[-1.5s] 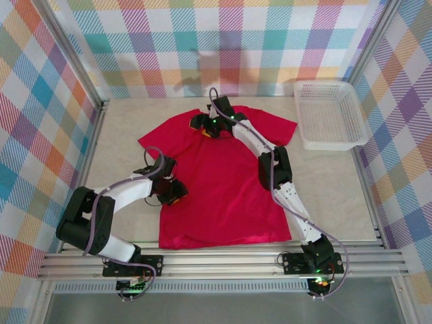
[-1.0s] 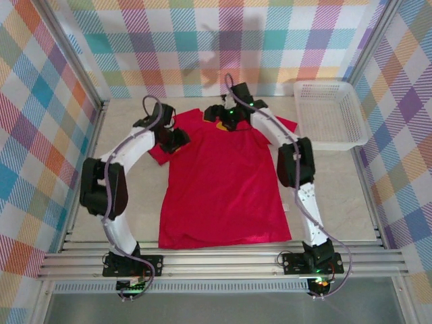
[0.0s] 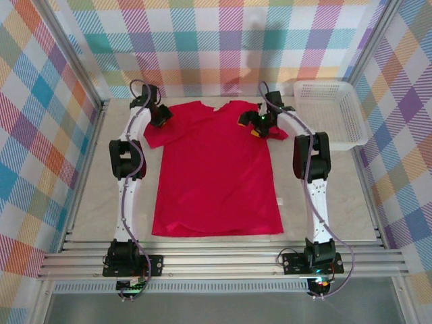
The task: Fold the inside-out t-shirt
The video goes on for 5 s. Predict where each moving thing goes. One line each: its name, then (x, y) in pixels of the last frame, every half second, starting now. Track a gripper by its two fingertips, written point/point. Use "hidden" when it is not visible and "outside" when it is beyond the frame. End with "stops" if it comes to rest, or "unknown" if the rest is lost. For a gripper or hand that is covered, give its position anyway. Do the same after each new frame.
red t-shirt: (215, 165) (216, 163) (217, 160) (217, 159) stops
robot's left gripper: (164, 122)/(169, 118) (159, 119)/(166, 113) (163, 173)/(171, 168) (164, 192)/(172, 188) (176, 210)/(186, 207) (177, 211)/(189, 209) (182, 211)/(182, 211) (173, 208)/(190, 209) (175, 216)/(187, 217) (179, 213)/(180, 213) (197, 182)/(198, 182)
robot's right gripper: (240, 124)/(252, 132) (242, 120)/(254, 128) (245, 157)/(259, 164) (247, 188)/(262, 193) (248, 188)/(263, 193) (248, 188)/(264, 193) (248, 188)/(264, 193) (248, 188)/(264, 193) (248, 188)/(264, 193) (248, 186)/(264, 191) (231, 198)/(240, 199)

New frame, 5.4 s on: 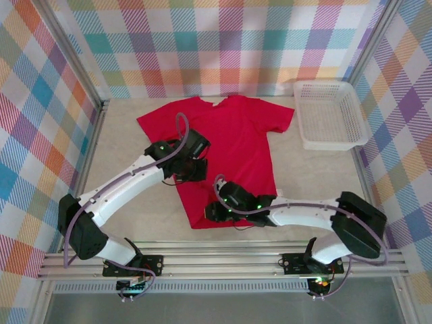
red t-shirt: (221, 156) (220, 154) (220, 152) (219, 151) (220, 149) (220, 148) (220, 147) (220, 146) stops
robot's left gripper: (199, 174)/(199, 174) (197, 167)/(197, 167) (205, 167)/(205, 167) (212, 162)/(212, 162) (208, 153)/(208, 153) (206, 146)/(206, 146) (201, 144)/(201, 144) (210, 143)/(211, 143) (218, 138)/(218, 138) (218, 136)/(218, 136) (216, 127)/(216, 127)
robot's right gripper: (206, 211)/(211, 211) (224, 186)/(228, 186) (245, 162)/(252, 164) (222, 188)/(225, 189) (223, 194)/(225, 194) (209, 178)/(211, 178) (242, 169)/(244, 170) (263, 154)/(266, 155) (245, 171)/(249, 172) (225, 187)/(225, 187) (210, 154)/(217, 155)

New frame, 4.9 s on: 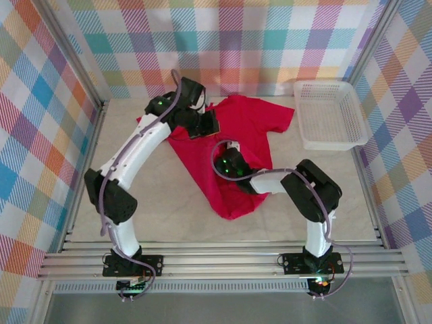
red t-shirt: (220, 144) (221, 139) (222, 134) (220, 138) (216, 149) (213, 160) (215, 162) (215, 162) (222, 137) (216, 159) (218, 164)
robot's left gripper: (217, 131)/(217, 131) (211, 115)/(211, 115) (192, 102)/(192, 102) (184, 105)/(185, 105) (175, 129)/(176, 129) (153, 160)/(153, 160) (168, 150)/(168, 149) (168, 151)/(168, 150) (160, 114)/(160, 114) (156, 149)/(156, 149) (153, 159)/(164, 153)
robot's right gripper: (215, 160)/(219, 161) (197, 132)/(217, 138) (210, 135)/(219, 139) (219, 147)/(219, 147) (215, 141)/(215, 141) (266, 115)/(267, 115) (251, 163)/(256, 165) (242, 138)/(257, 144) (244, 97)/(244, 97) (257, 162)/(257, 162) (260, 169)/(269, 172)

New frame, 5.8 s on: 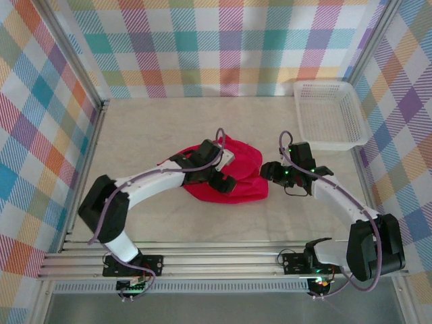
red t-shirt: (221, 172) (227, 169) (231, 168) (233, 170) (233, 171) (231, 170) (229, 169) stops
robot's left gripper: (215, 172)/(232, 184) (228, 166)/(229, 166) (212, 117)/(213, 118) (208, 151)/(208, 151) (206, 145)/(207, 145) (185, 137)/(185, 137) (184, 143)/(185, 143) (194, 154)/(208, 156) (207, 151)/(220, 158) (211, 151)/(224, 158) (214, 153)/(214, 154)
robot's right gripper: (261, 172)/(270, 176) (255, 178)/(266, 182) (274, 182)/(274, 182) (271, 171)/(280, 174) (229, 166)/(245, 168) (240, 166)/(240, 166) (262, 135)/(262, 135) (258, 157)/(259, 157) (258, 155)/(258, 155) (260, 154)/(260, 154) (262, 153)/(262, 153)

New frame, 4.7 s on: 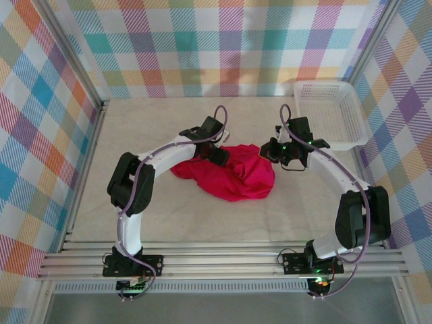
red t-shirt: (227, 170) (227, 169) (229, 168) (229, 169) (228, 171) (227, 173) (227, 174) (227, 172) (234, 175) stops
robot's left gripper: (211, 152)/(223, 159) (212, 134)/(212, 134) (217, 118)/(231, 127) (220, 152)/(228, 165) (228, 141)/(228, 141) (219, 114)/(219, 114) (227, 150)/(227, 150) (225, 143)/(226, 144) (186, 144)/(193, 143) (168, 163)/(176, 159) (178, 167)/(180, 165)
robot's right gripper: (260, 153)/(260, 153) (270, 151)/(270, 151) (280, 153)/(280, 153) (281, 156)/(281, 156) (282, 160)/(282, 160) (282, 169)/(282, 169) (244, 167)/(257, 171) (246, 160)/(246, 160) (280, 167)/(291, 175) (244, 165)/(258, 169) (237, 165)/(238, 165)

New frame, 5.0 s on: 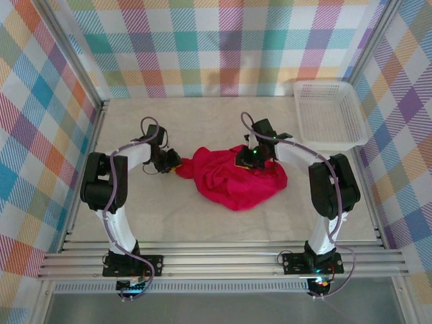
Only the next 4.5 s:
red t-shirt: (236, 176) (220, 154) (205, 132) (212, 173) (213, 186) stops
robot's left gripper: (177, 167)/(180, 165) (149, 126)/(149, 126) (103, 111)/(103, 111) (136, 161)/(138, 160) (185, 153)/(198, 155) (238, 183)/(247, 194) (243, 166)/(243, 167) (232, 163)/(233, 163) (234, 163)/(234, 163) (228, 163)/(228, 163)
robot's right gripper: (236, 164)/(239, 165) (268, 117)/(268, 117) (299, 117)/(299, 117) (284, 161)/(284, 162) (279, 173)/(279, 173) (279, 173)/(279, 173) (282, 176)/(282, 176) (279, 183)/(285, 188) (245, 175)/(252, 178) (243, 165)/(243, 165)

